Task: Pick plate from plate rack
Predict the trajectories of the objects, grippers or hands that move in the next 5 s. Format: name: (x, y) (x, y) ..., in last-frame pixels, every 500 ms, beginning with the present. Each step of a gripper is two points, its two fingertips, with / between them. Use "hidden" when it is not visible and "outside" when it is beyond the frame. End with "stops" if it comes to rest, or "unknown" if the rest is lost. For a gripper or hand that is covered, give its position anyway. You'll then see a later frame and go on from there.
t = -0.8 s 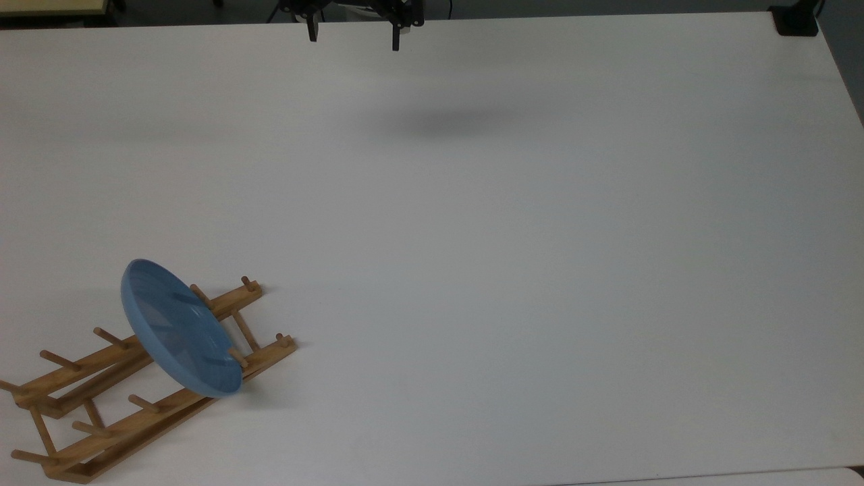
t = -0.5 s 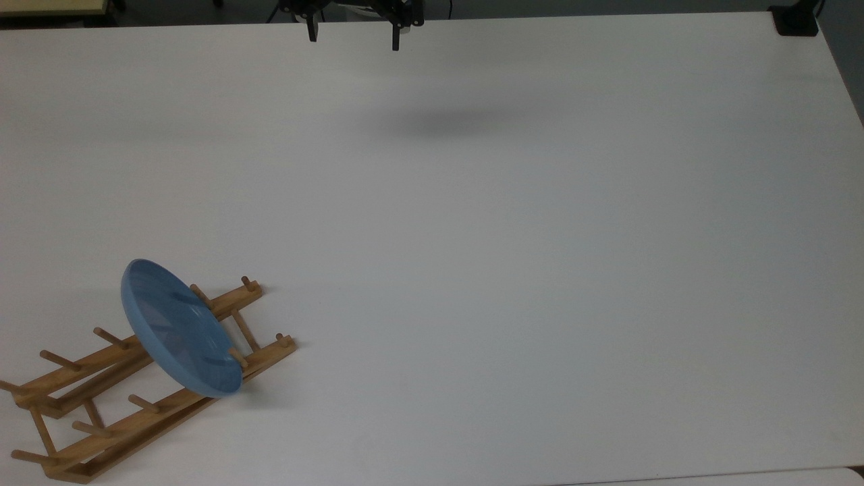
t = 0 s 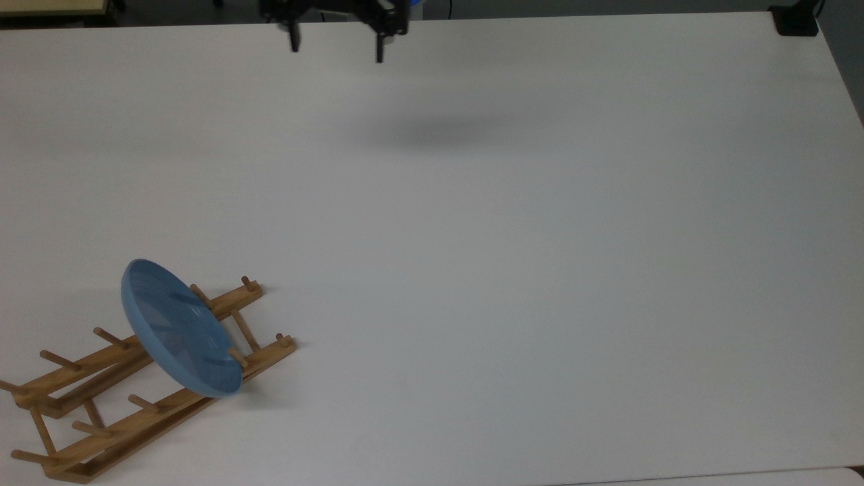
blue plate: (181, 328) (181, 328) (181, 328) (181, 328) (180, 325) (133, 298) (227, 235) (344, 170) (392, 142) stops
gripper: (293, 48)/(371, 59) (122, 133)/(197, 158) (92, 230)/(136, 247) (111, 256)/(151, 270) (120, 272)/(126, 274) (47, 238)/(53, 241) (174, 219)/(179, 220) (273, 160)/(277, 159) (343, 172)/(351, 166) (292, 165)/(353, 150) (252, 70)/(330, 78)

